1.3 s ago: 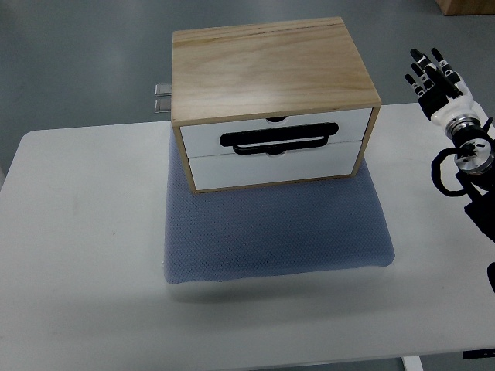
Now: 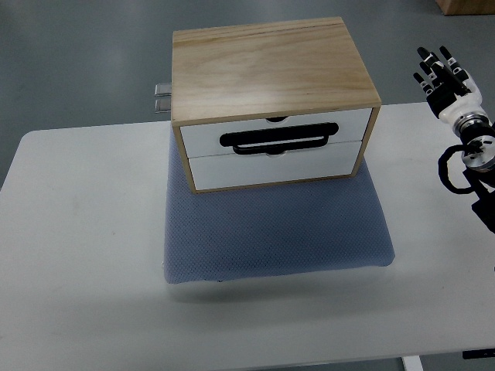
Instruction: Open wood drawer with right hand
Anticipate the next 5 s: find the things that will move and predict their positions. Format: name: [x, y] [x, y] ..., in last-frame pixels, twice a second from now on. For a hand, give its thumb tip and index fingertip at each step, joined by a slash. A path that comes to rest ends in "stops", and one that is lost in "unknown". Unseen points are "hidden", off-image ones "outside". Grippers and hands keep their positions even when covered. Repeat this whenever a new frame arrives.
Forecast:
right robot hand: [420, 49]/[442, 48] outside outside outside [336, 99]/[271, 53] [319, 129]/[262, 85] [302, 158]/[252, 116] [296, 177]/[252, 133] [297, 183]/[256, 137] [299, 188]/[256, 144] [301, 194]/[256, 153]

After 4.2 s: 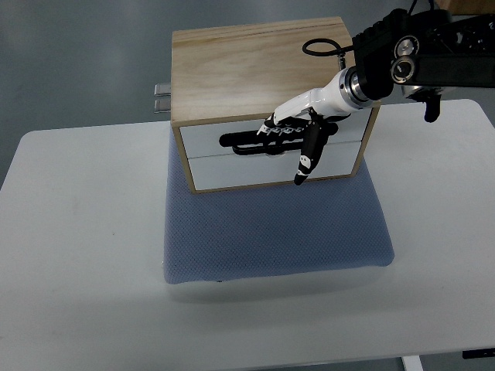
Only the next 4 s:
white-front wooden drawer with black handle: [276, 132] [277, 137] [278, 142] [279, 146] [280, 149] [281, 152] stops
right robot hand: [297, 184]/[257, 138] [300, 190]/[256, 147] [302, 196]/[255, 156] [302, 200]/[251, 162] [300, 202]/[245, 165] [299, 204]/[238, 167] outside outside outside

